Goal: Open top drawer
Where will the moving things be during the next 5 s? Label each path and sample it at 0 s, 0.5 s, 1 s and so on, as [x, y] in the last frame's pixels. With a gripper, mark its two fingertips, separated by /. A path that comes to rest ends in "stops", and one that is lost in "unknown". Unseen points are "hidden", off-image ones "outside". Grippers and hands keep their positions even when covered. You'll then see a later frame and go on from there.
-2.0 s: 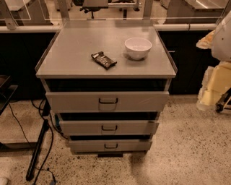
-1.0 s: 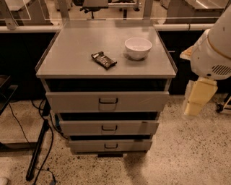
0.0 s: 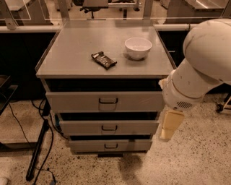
white gripper with yellow fingers: [164, 140]/[160, 83] [159, 139]/[156, 84] [145, 135]/[147, 87] [140, 133]/[144, 90] [136, 131]/[142, 92] [133, 129]/[141, 92] [130, 128]/[139, 92] [129, 124]/[138, 90] [128, 122]/[136, 90] [127, 122]/[135, 91] [129, 129]/[137, 93]

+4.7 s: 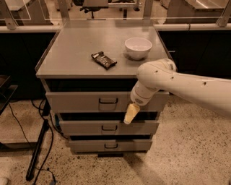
gray drawer with black handle: [108, 99] [108, 100] [108, 100] [108, 100] [108, 100] [108, 100] [108, 101] [107, 104] [107, 108] stops
white gripper with yellow fingers: [127, 122]/[135, 91] [130, 133]/[138, 94] [130, 134]/[138, 94] [129, 129]/[138, 92] [129, 121]/[138, 88] [127, 123]/[135, 91] [127, 126]/[136, 93] [130, 131]/[138, 97] [138, 143]/[144, 103] [135, 136]/[141, 96] [133, 135]/[140, 97]

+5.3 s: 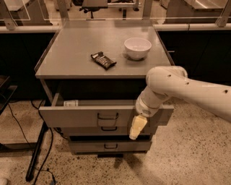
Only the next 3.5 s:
gray drawer with black handle: [107, 109] [107, 110] [107, 113] [106, 117] stops
white gripper with yellow fingers: [132, 138]/[140, 101] [134, 142]/[140, 105] [143, 154]/[146, 113] [149, 162]/[151, 118] [146, 158]/[149, 114] [143, 153]/[146, 110] [142, 153]/[146, 113] [144, 160]/[147, 118]

